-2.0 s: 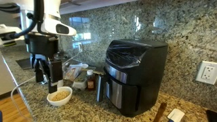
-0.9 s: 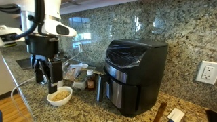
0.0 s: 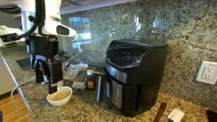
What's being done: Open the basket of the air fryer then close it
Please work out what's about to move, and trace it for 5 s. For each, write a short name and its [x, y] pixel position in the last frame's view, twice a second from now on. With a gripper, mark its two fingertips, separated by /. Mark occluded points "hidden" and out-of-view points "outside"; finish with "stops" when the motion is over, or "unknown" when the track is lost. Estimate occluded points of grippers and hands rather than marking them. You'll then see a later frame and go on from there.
gripper: [54, 92]/[41, 82] [54, 92]/[41, 82] [54, 92]/[41, 82] [54, 92]/[41, 82] [54, 91]/[42, 82] [69, 89]/[58, 80] [77, 90]/[66, 82] [82, 82]/[73, 74] [81, 86]/[73, 77] [82, 91]/[75, 81] [85, 89]/[78, 79]

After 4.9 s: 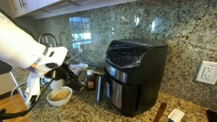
gripper: [85, 89]/[77, 80] [86, 89]/[79, 79] [89, 91]/[82, 81] [95, 92]/[87, 82] [104, 88]/[95, 78] [108, 90]/[99, 80] [108, 94]/[99, 84] [108, 92]/[99, 83] [109, 88]/[100, 80] [106, 89]/[99, 82] [105, 89]/[101, 85]

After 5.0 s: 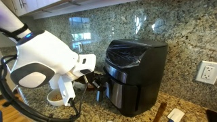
black air fryer basket: [122, 93] [121, 93] [118, 94] [115, 95] [113, 95] [111, 96] [111, 96] [112, 96] [112, 95] [114, 95] [117, 94]
gripper: [105, 89]/[101, 85] [104, 90]/[100, 86] [99, 93]/[95, 88] [93, 95]/[90, 90] [89, 97]/[86, 92] [87, 99]/[84, 94] [87, 99]/[84, 94] [87, 99]/[84, 94] [87, 98]/[84, 93] [92, 94]/[89, 89] [100, 89]/[96, 85]

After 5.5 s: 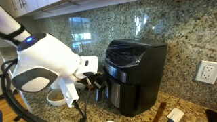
gripper: [105, 88]/[101, 83] [107, 87]/[102, 82] [108, 87]/[98, 79] [104, 90]/[94, 81] [102, 91]/[92, 82] [96, 92]/[87, 84] [91, 89]/[82, 82] [91, 89]/[82, 82] [97, 82]/[87, 76] [101, 76]/[89, 71] [105, 74]/[92, 69]

